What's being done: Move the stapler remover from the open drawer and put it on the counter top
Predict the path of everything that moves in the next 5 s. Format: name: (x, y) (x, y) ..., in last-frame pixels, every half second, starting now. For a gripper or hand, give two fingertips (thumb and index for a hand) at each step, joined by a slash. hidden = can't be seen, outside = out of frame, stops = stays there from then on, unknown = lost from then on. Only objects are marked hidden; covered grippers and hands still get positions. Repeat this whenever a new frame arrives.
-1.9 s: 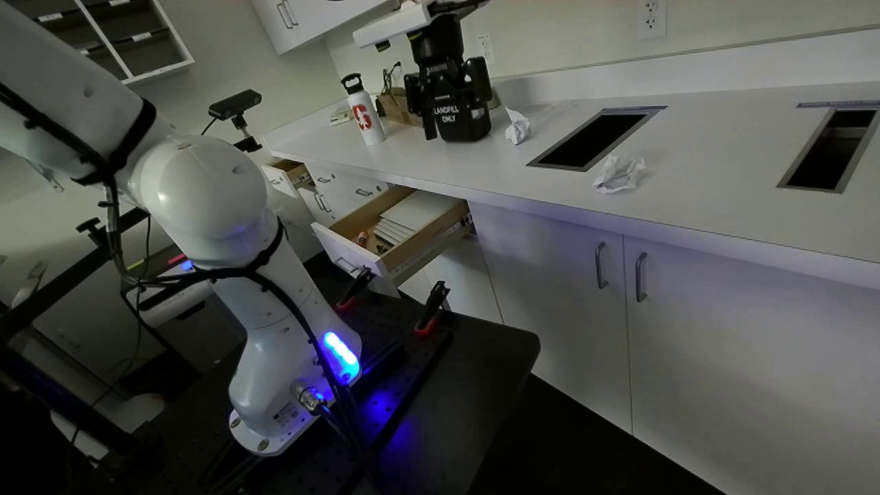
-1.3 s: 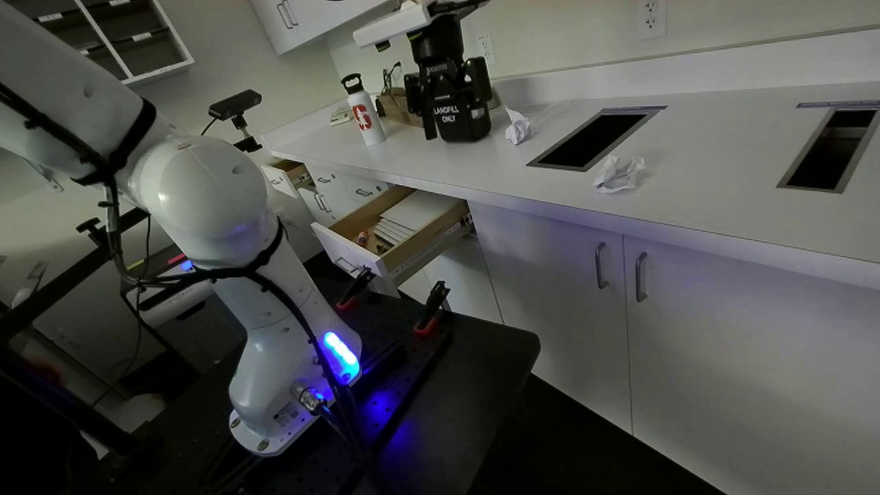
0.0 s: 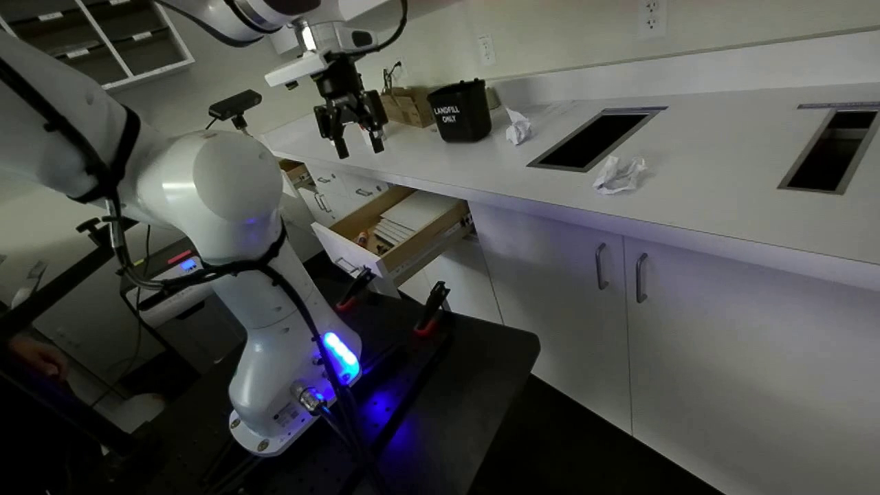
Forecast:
human hand on the left: (66, 359)/(63, 378) (71, 356)/(69, 374) stops
gripper: (380, 152)/(347, 158) (370, 150)/(339, 152) (350, 164)/(329, 161) (352, 192)/(333, 187) (352, 191)/(333, 187) (355, 204)/(337, 202) (374, 223)/(356, 220) (385, 244)/(367, 240) (391, 253)/(373, 249) (389, 257)/(379, 252) (385, 255)/(380, 252)

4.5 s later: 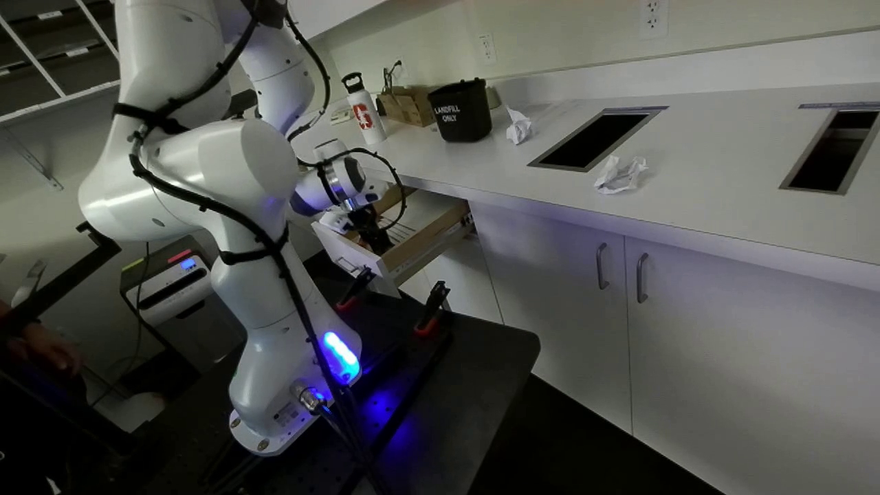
black staple remover: (384, 252) (381, 250) (371, 224) (363, 200) (361, 184) (367, 159) (377, 142) (393, 143) (407, 147) stops
human hand on the left: (80, 353)/(77, 371) (77, 353)/(74, 371) (75, 353)/(73, 370) (75, 352)/(73, 370) (74, 353)/(73, 371) (70, 353)/(68, 371) (67, 353)/(64, 371) stops
human hand on the right: outside outside outside outside outside outside (46, 234)/(85, 240) (78, 244)/(112, 253) (89, 249)/(124, 258) (54, 230)/(95, 239) outside
gripper: (389, 257)/(379, 252) (385, 255)/(380, 252) (380, 240)/(375, 237) (369, 193)/(364, 191) (369, 191)/(364, 189) (371, 150)/(365, 148) (384, 144)/(379, 143) (399, 141)/(394, 141) (414, 146)/(411, 146) (419, 145)/(411, 145) (408, 127)/(399, 129)

